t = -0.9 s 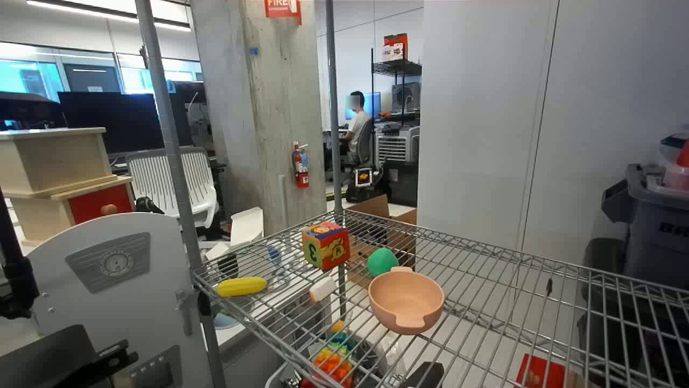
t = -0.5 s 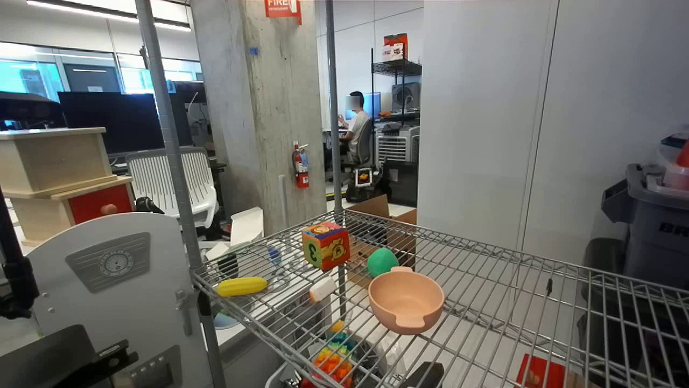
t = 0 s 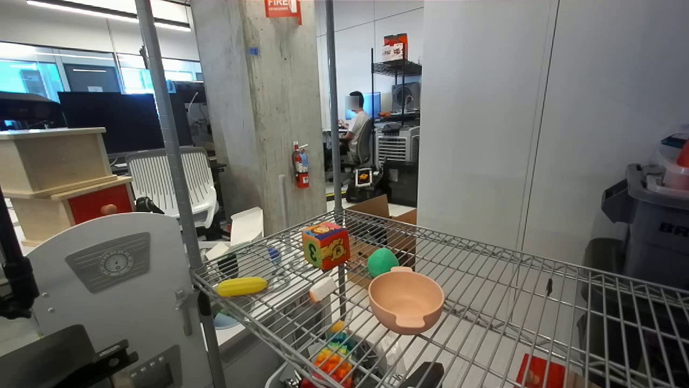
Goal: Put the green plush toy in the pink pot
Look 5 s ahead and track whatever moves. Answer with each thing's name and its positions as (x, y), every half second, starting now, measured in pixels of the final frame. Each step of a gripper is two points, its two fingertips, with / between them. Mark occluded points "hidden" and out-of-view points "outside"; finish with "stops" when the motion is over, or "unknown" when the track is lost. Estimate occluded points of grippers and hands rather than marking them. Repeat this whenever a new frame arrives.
gripper: outside outside outside outside outside/(77, 18) (281, 149)/(257, 141) (351, 204)/(332, 181) (354, 236)/(348, 213) (383, 249)/(382, 226) (385, 263)/(388, 241) (381, 268)/(384, 255)

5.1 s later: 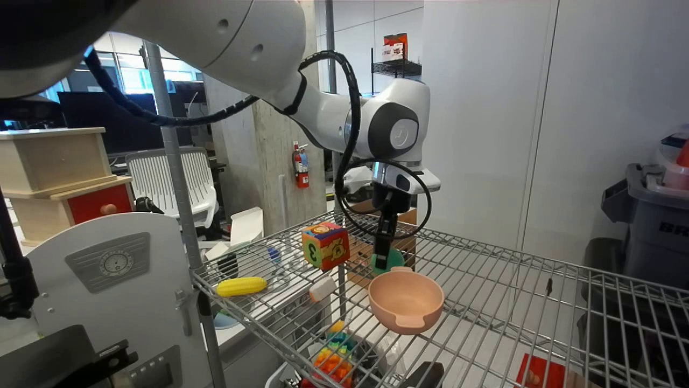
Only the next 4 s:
green plush toy: (386, 262) (384, 255) (404, 237) (407, 264) (407, 297) (405, 311) (400, 318) stops
pink pot: (406, 301) (406, 301) (406, 301) (406, 302) (406, 303) (404, 310) stops
gripper: (381, 267)/(384, 256) (380, 258)/(382, 254) (398, 238)/(399, 235) (414, 262)/(414, 259) (404, 303)/(405, 300) (388, 316)/(390, 306) (391, 301)/(389, 285) (399, 247)/(390, 230) (387, 229)/(378, 213)

